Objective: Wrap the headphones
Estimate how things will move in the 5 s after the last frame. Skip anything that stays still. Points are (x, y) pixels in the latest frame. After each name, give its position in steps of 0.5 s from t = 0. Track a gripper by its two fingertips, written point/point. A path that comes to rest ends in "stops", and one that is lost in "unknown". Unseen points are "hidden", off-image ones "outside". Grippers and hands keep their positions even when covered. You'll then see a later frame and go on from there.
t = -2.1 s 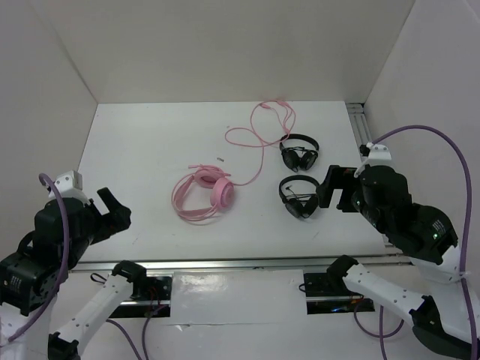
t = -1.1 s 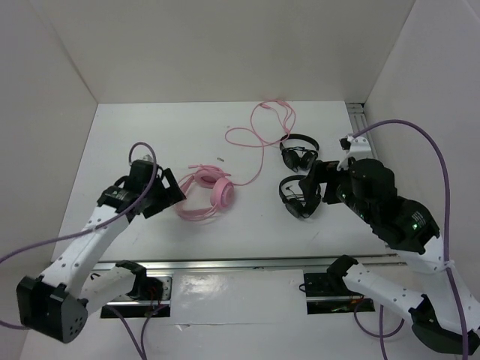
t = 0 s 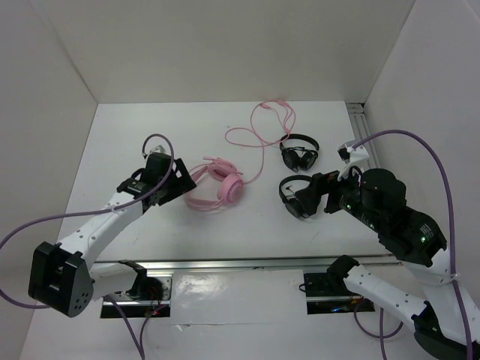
pink headphones with cable: (215, 184) (215, 184) (215, 183) (188, 165) (168, 153) (183, 164) (190, 164) (200, 196) (215, 216) (222, 220) (225, 215)
robot's left gripper: (173, 196)/(194, 184) (175, 204)/(195, 196) (185, 194)/(186, 194) (149, 168)/(150, 168) (120, 157)/(121, 157) (142, 165)/(143, 165) (144, 164)/(145, 163) (156, 197)/(157, 197) (178, 202)/(179, 202) (190, 203)/(191, 203) (196, 195)/(196, 196)
robot's right gripper: (294, 190)/(321, 181) (292, 190)/(318, 181) (289, 191)/(315, 182) (272, 196)/(289, 177) (235, 178)/(249, 159) (216, 178)/(223, 159) (210, 159)/(210, 159) (247, 113)/(247, 113) (234, 129)/(234, 129) (235, 120)/(235, 120) (222, 128)/(222, 128)

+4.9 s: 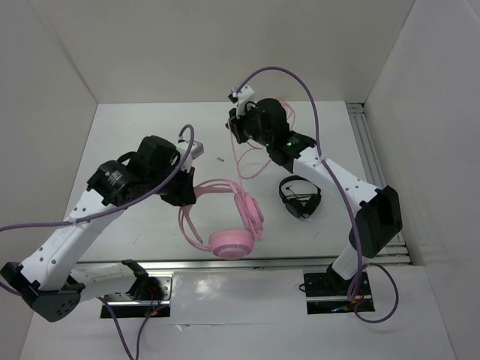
pink headphones with cable: (224, 220) (228, 185) (206, 141) (180, 91) (167, 124) (179, 171) (204, 191) (200, 186) (189, 170) (171, 122) (164, 112)
robot's left gripper: (194, 199)/(195, 199) (192, 167)/(193, 167) (168, 137)/(169, 137) (142, 102)/(142, 102) (123, 139)/(124, 139) (139, 179)/(140, 179) (172, 189)/(173, 189) (157, 175)/(158, 175) (144, 167)/(145, 167) (120, 127)/(121, 127) (124, 128)/(125, 127)
robot's right gripper: (226, 124)/(226, 124) (203, 163)/(204, 160) (194, 191)/(195, 187) (203, 221)/(202, 217) (196, 215)/(196, 215) (215, 156)/(215, 156) (231, 125)/(236, 121) (204, 152)/(207, 149) (169, 172)/(171, 167) (188, 220)/(189, 220) (193, 217)/(193, 217)

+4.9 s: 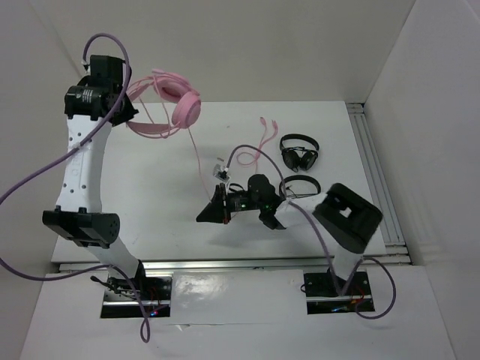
pink headphones with cable: (167, 103) (156, 145) (192, 188) (215, 200) (210, 187) (207, 162) (176, 123) (171, 151) (194, 187) (213, 203) (207, 188)
robot's left gripper: (126, 117)/(127, 117) (120, 159)/(121, 159) (154, 190)/(155, 190) (177, 191)/(177, 192) (168, 168)/(169, 168) (162, 141)/(163, 141) (132, 111)/(133, 110) (134, 162)/(135, 162) (155, 187)/(156, 187) (177, 193)/(178, 194) (151, 177)/(152, 177)
robot's right gripper: (197, 219)/(197, 219) (190, 212)/(190, 212) (204, 153)/(204, 153) (224, 132)/(224, 132) (211, 149)/(213, 145) (178, 185)/(180, 181) (196, 224)/(196, 224) (185, 210)/(185, 210) (214, 155)/(214, 155) (224, 132)/(224, 131) (185, 174)/(186, 173)

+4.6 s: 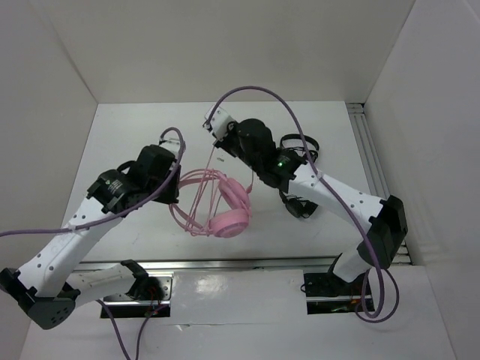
pink headphones with cable: (214, 204) (206, 186) (198, 169) (192, 155) (188, 150) (186, 145) (174, 125) (176, 166) (203, 211) (231, 228) (239, 239)
robot's left gripper: (176, 192)/(177, 193) (150, 176)/(151, 176) (154, 157)/(155, 157) (142, 151)/(143, 151) (138, 149)/(139, 148) (138, 148)/(139, 148) (129, 137)/(130, 137) (139, 175)/(140, 174) (173, 198)/(174, 198) (202, 211)/(203, 211) (207, 221)/(208, 221)
robot's right gripper: (224, 130)/(224, 130) (183, 178)/(184, 176) (165, 207)/(166, 202) (167, 212)/(169, 207) (172, 219)/(175, 214) (180, 224)/(181, 221) (197, 243)/(198, 240) (210, 227)/(213, 223) (225, 195)/(228, 191) (244, 174)/(247, 170) (248, 183)/(251, 178)

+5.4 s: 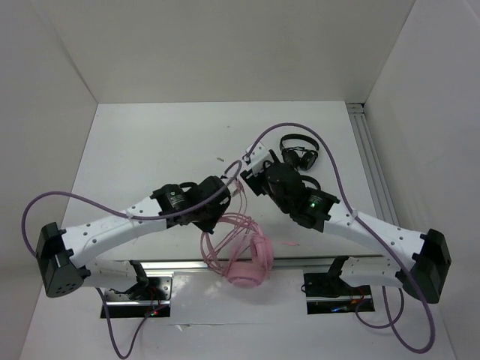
pink headphones with cable: (240, 250) (226, 239) (224, 226) (222, 211) (221, 208) (221, 216) (224, 223) (225, 225) (222, 220) (218, 216) (224, 218)
robot's left gripper: (212, 223)/(213, 224) (191, 218)/(191, 219) (191, 213)/(192, 213) (194, 200)/(195, 200) (194, 200)/(194, 200) (194, 207)/(194, 207) (194, 209)/(195, 209) (197, 212)/(197, 212) (195, 210)/(196, 210) (190, 204)/(191, 204) (193, 205)/(194, 205)
robot's right gripper: (249, 174)/(264, 162) (255, 168)/(275, 158) (241, 202)/(249, 188) (240, 214)/(245, 203) (230, 215)/(237, 200) (223, 197)/(232, 182) (224, 202)/(232, 184) (227, 211)/(232, 196) (227, 214)/(230, 204) (230, 211)/(230, 209) (230, 201)/(230, 201)

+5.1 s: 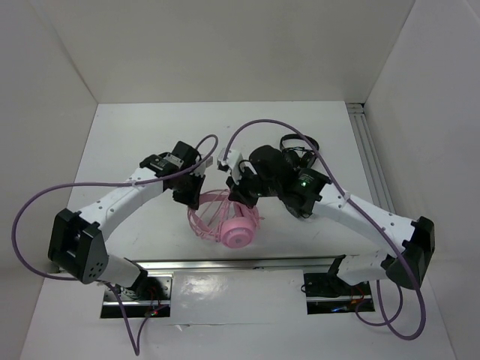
pink headphones with cable: (225, 218) (233, 225) (236, 232) (231, 236) (222, 223) (218, 200) (190, 173) (165, 151) (158, 146) stops
robot's left gripper: (197, 207)/(197, 207) (206, 214)/(206, 214) (210, 218)/(211, 218) (201, 221)/(202, 221) (190, 204)/(191, 204) (185, 189)/(186, 189) (156, 179)/(157, 178) (135, 169)/(136, 168) (126, 176)/(144, 162) (119, 168)/(137, 149) (118, 181)/(142, 174)
robot's right gripper: (229, 196)/(229, 196) (229, 203)/(229, 203) (238, 197)/(238, 197) (241, 188)/(245, 180) (234, 186)/(253, 165) (238, 179)/(262, 164) (241, 187)/(267, 172) (237, 208)/(259, 191) (235, 207)/(258, 193) (234, 199)/(257, 184) (276, 186)/(301, 173)

